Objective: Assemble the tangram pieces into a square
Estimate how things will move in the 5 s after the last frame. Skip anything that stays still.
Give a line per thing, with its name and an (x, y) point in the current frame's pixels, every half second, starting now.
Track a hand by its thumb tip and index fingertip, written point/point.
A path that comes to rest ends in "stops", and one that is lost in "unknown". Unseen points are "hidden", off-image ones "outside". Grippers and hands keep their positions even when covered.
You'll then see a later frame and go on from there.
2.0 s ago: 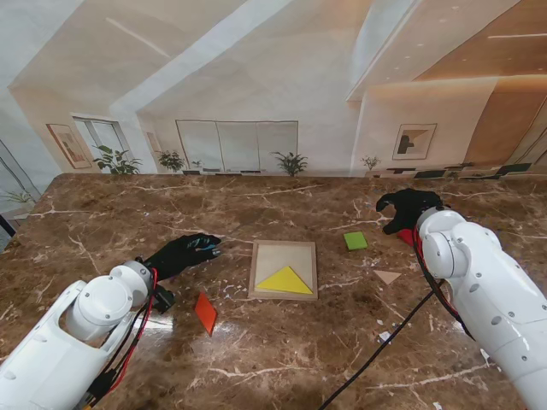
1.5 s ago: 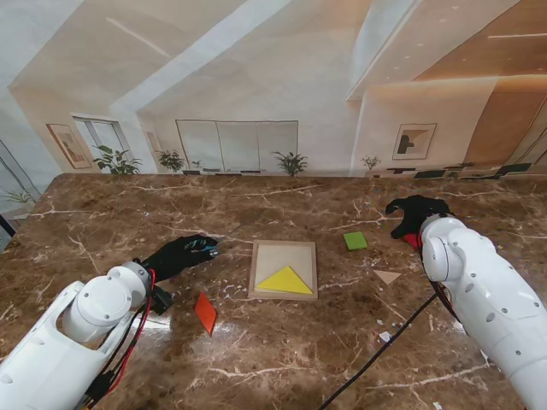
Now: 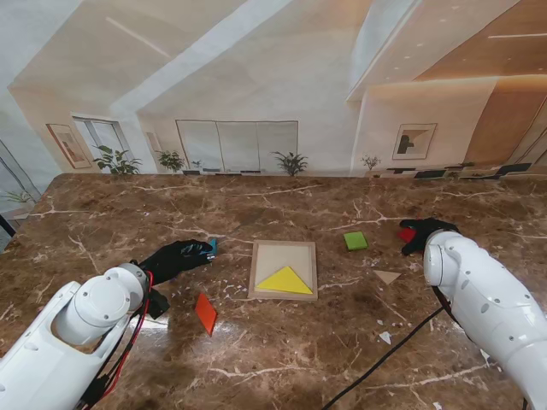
large red triangle: (419, 240) (416, 240) (414, 240) (409, 242) (406, 245) (404, 246) (401, 246) (398, 247) (396, 247) (394, 246) (390, 245)
right hand: (404, 252)/(401, 225) (403, 249)/(400, 224) (402, 246)/(400, 224) (404, 251)/(399, 226) (403, 255)/(396, 228) (400, 255)/(392, 230) (396, 255)/(389, 231) (392, 255)/(386, 232) (390, 255)/(383, 232) (388, 255)/(380, 232) (386, 255)/(375, 227)

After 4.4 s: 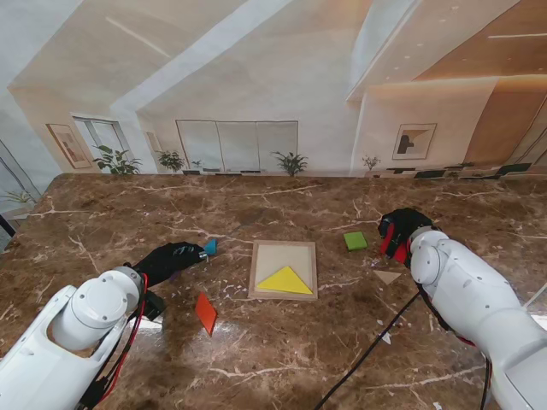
large red triangle: (395, 246) (391, 245) (389, 244) (390, 245) (391, 246) (393, 247) (394, 243) (385, 225) (359, 216) (335, 213) (311, 220)
left hand: (205, 255)/(203, 249) (204, 255)/(202, 250) (203, 255)/(202, 250) (203, 255)/(201, 251) (203, 255)/(201, 251) (203, 255)/(201, 250) (203, 255)/(201, 249) (204, 254)/(203, 249) (207, 247)/(207, 239) (209, 242)/(210, 233) (209, 243)/(210, 232)
right hand: (388, 255)/(381, 232) (386, 255)/(376, 228) (386, 255)/(375, 227) (386, 257)/(380, 229) (386, 256)/(381, 231) (385, 251)/(385, 230) (388, 245)/(385, 225) (378, 226)/(378, 207) (351, 217)/(352, 195) (326, 213)/(328, 191) (301, 220)/(303, 198)

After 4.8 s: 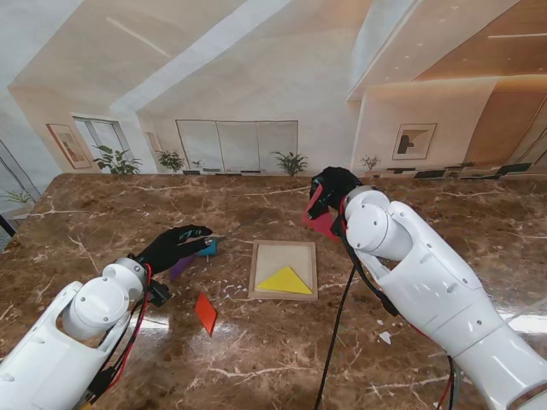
large red triangle: (320, 216) (295, 226) (292, 239) (290, 248) (291, 254) (294, 256) (297, 258) stops
left hand: (210, 242)/(211, 231) (208, 244)/(209, 234) (209, 247)/(210, 238) (210, 249)/(211, 241) stops
right hand: (310, 216)/(312, 194) (285, 226)/(287, 204) (282, 239)/(283, 217) (281, 247)/(282, 227) (283, 251)/(284, 232) (286, 253)/(287, 233) (288, 255)/(290, 234) stops

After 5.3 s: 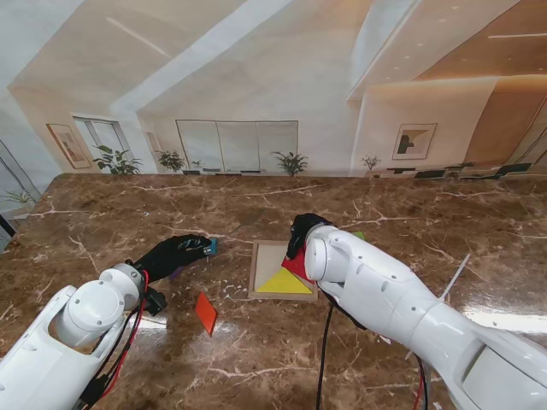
left hand: (210, 250)/(210, 243) (210, 250)/(211, 242) (210, 250)/(211, 242) (210, 250)/(211, 242) (210, 250)/(211, 242) (211, 250)/(211, 242) (213, 248)/(214, 240) (215, 247)/(217, 238) (216, 243)/(218, 235) stops
right hand: (290, 257)/(291, 237) (288, 256)/(290, 237) (287, 255)/(289, 237) (286, 253)/(289, 236) (283, 246)/(286, 230) (282, 236)/(282, 222) (287, 235)/(284, 226) (287, 245)/(278, 244) (293, 247)/(279, 246) (298, 249)/(285, 249) (298, 249)/(283, 246)

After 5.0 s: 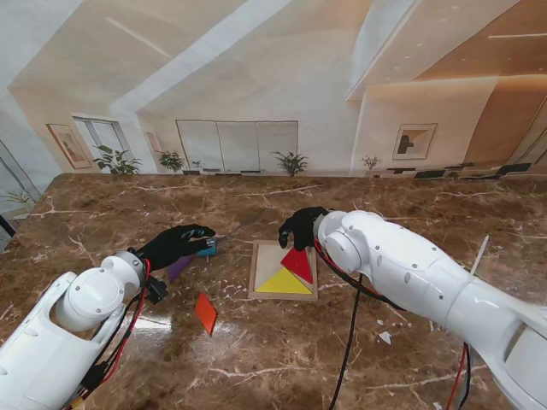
right hand: (298, 249)/(283, 246) (300, 251)/(286, 250) (300, 252)/(286, 251) (297, 250)/(285, 251) (297, 251)/(285, 252) (299, 252)/(287, 253) (301, 253)/(289, 254) (301, 254)/(290, 255) (297, 253)/(287, 254) (300, 255)/(289, 256) (301, 255)/(291, 256)

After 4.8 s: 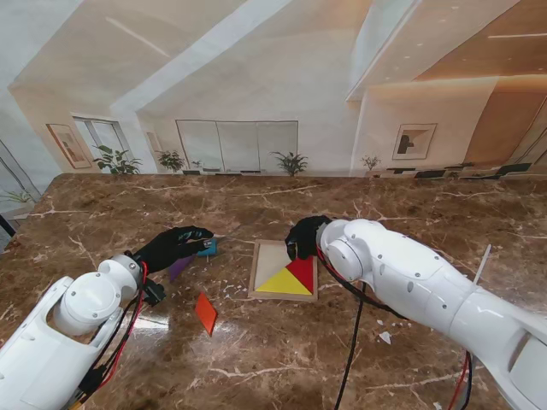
left hand: (210, 243)/(212, 235) (210, 243)/(212, 235) (210, 243)/(212, 235) (210, 243)/(212, 235) (211, 244)/(213, 236) (211, 247)/(214, 237) (215, 250)/(216, 242) (216, 252)/(217, 244) (217, 254)/(218, 246) stops
right hand: (303, 257)/(292, 258) (299, 252)/(289, 253) (300, 244)/(291, 237) (305, 241)/(297, 227) (333, 260)/(323, 240) (361, 276)/(346, 249) (376, 284)/(363, 253) (383, 288)/(374, 257) (386, 290)/(378, 259) (389, 292)/(383, 262) (390, 292)/(385, 266)

